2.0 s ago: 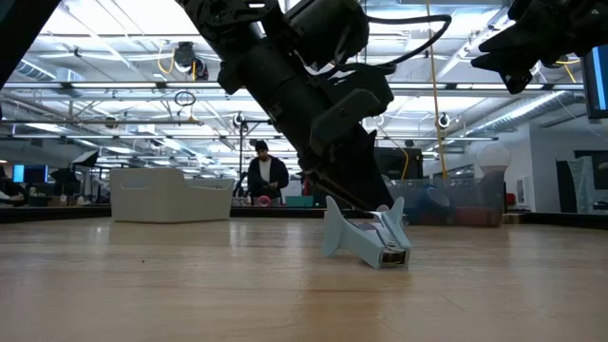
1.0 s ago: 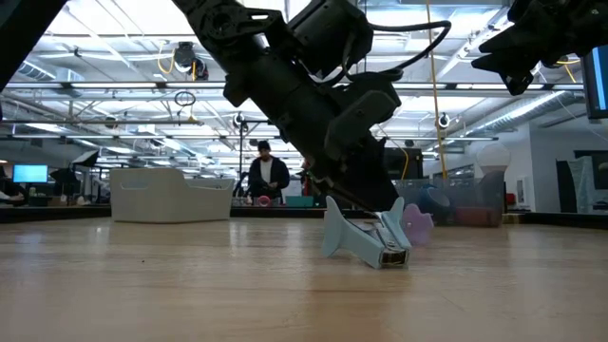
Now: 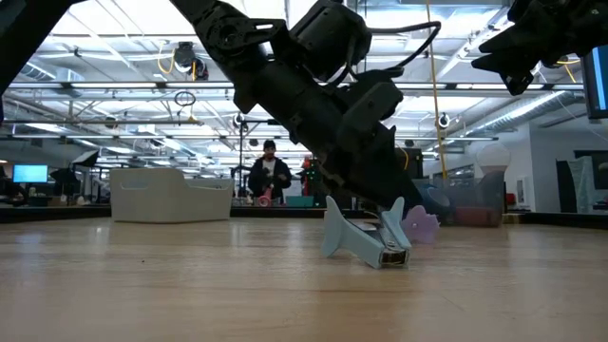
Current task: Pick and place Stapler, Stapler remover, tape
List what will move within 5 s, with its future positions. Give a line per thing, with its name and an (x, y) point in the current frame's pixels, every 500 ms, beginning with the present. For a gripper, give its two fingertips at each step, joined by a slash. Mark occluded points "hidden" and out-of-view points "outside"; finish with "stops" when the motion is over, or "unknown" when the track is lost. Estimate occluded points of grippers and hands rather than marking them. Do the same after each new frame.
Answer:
robot's left gripper: (411, 209)/(419, 204) (408, 214)/(416, 211) (407, 218)/(415, 216) (409, 215)/(416, 212) (413, 208)/(413, 207) (365, 57)/(366, 57) outside outside outside outside outside

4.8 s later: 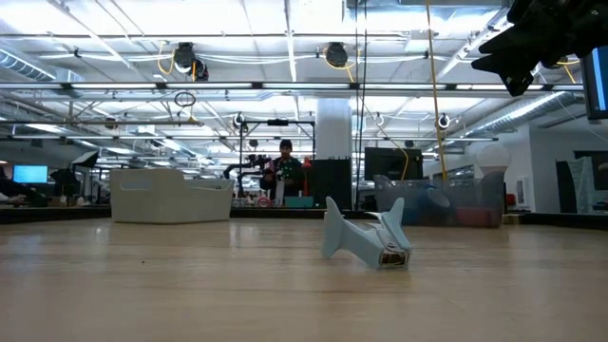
robot's left gripper: outside outside outside outside outside outside (75, 0)/outside (67, 44)/(62, 25) (65, 44)/(54, 27) (70, 38)/(57, 23) (67, 38)/(53, 23)
robot's right gripper: (479, 52)/(473, 66) (479, 52)/(473, 66) (478, 52)/(473, 66) (477, 46)/(471, 61) outside/(463, 4) outside outside outside/(488, 28) (398, 78)/(425, 109) (380, 161)/(412, 185) (388, 171)/(421, 193)

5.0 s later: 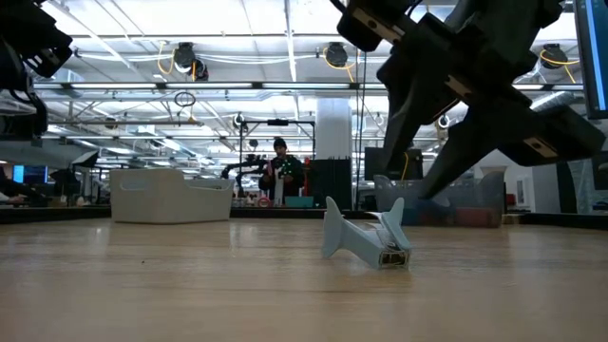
light blue staple remover: (367, 237) (374, 237) (373, 237) (353, 233) (316, 122) (278, 10) hidden hidden hidden hidden hidden
robot's left gripper: (67, 38)/(53, 23) (68, 38)/(53, 23) (66, 38)/(51, 23) (65, 39)/(49, 23) (66, 39)/(52, 22) outside outside outside outside outside outside
robot's right gripper: (388, 171)/(421, 193) (381, 225)/(414, 245) (376, 219)/(409, 240) (383, 221)/(386, 223) (357, 148)/(358, 148) (307, 27)/(307, 27) outside outside outside outside outside

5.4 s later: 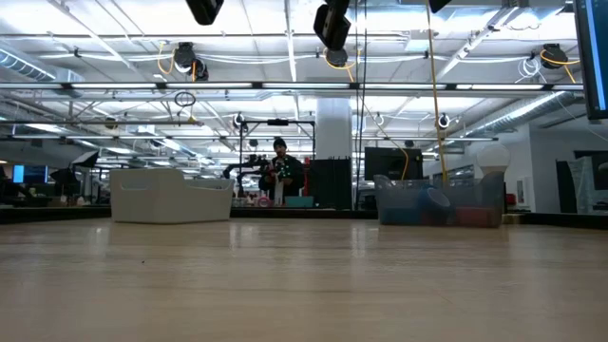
robot's right gripper: outside outside/(301, 1) outside/(314, 19) outside/(314, 18) outside/(312, 23) outside/(311, 22) outside/(311, 21) outside/(311, 21) outside/(311, 21) outside (432, 0)/(423, 23)

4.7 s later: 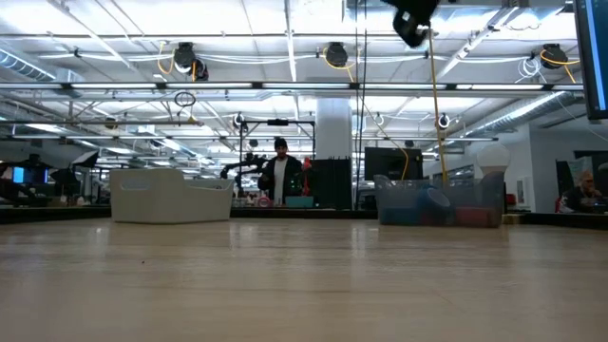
robot's left gripper: outside outside outside outside (115, 47)/(105, 37) (128, 71)/(119, 62) (127, 73)/(118, 64) (127, 73)/(117, 65) (126, 73)/(117, 65) (126, 73)/(116, 66) (128, 67)/(118, 59)
robot's right gripper: outside (458, 6)/(447, 28) (490, 20)/(476, 42) (476, 36)/(466, 54) (471, 34)/(461, 52) (468, 59)/(457, 76) (470, 95)/(461, 111) (481, 87)/(471, 104) (490, 90)/(480, 105) (489, 100)/(478, 115) (488, 96)/(477, 111)

